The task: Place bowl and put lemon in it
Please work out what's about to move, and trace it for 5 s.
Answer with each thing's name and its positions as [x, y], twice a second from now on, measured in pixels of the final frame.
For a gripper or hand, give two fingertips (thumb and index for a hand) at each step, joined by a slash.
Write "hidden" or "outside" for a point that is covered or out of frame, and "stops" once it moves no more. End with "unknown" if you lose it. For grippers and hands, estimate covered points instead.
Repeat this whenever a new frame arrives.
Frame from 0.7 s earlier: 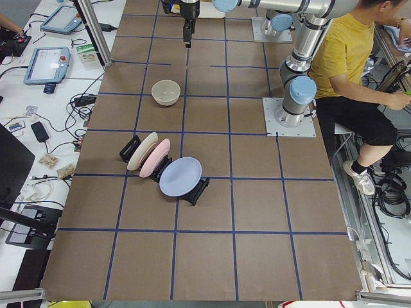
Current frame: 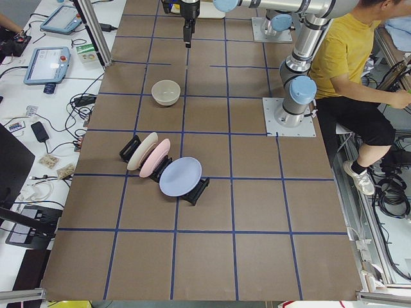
cream bowl: [166, 92] [166, 92] [166, 92] [166, 92] [166, 92] [166, 92] [166, 92] [169, 78] [173, 63] [178, 56] [183, 59]
right gripper: [188, 48]/[188, 44] [182, 63]/[181, 58] [175, 78]/[173, 73] [167, 96]/[166, 90] [162, 107]/[161, 101] [162, 106]/[162, 101] [161, 105]/[162, 102] [166, 90]/[167, 87] [171, 75]/[171, 72] [177, 68]/[177, 65] [183, 70]/[183, 67]
hand on the left: [410, 94]/[410, 99] outside outside outside outside outside outside outside outside outside [409, 85]/[410, 91]

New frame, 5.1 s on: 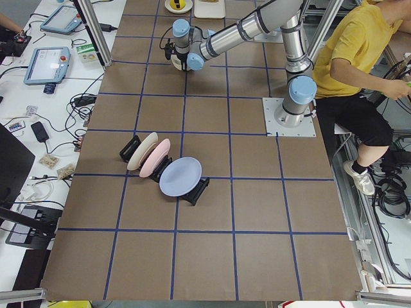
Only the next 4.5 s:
yellow lemon: [177, 4] hidden [176, 38] [177, 44] [180, 54] [184, 58] stops
right gripper: [184, 71]/[184, 67] [178, 69]/[178, 64] [183, 66]/[183, 60] [188, 59]/[188, 54] [193, 52]/[192, 47] [196, 51]/[195, 46] [196, 50]/[196, 46] [196, 49]/[195, 45] stops
left gripper: [177, 8]/[177, 3] outside [177, 42]/[177, 35] [177, 48]/[177, 41] [179, 58]/[179, 51] [184, 61]/[183, 55] [185, 63]/[184, 56] [182, 51]/[182, 45] [178, 33]/[178, 28] [174, 15]/[174, 10]

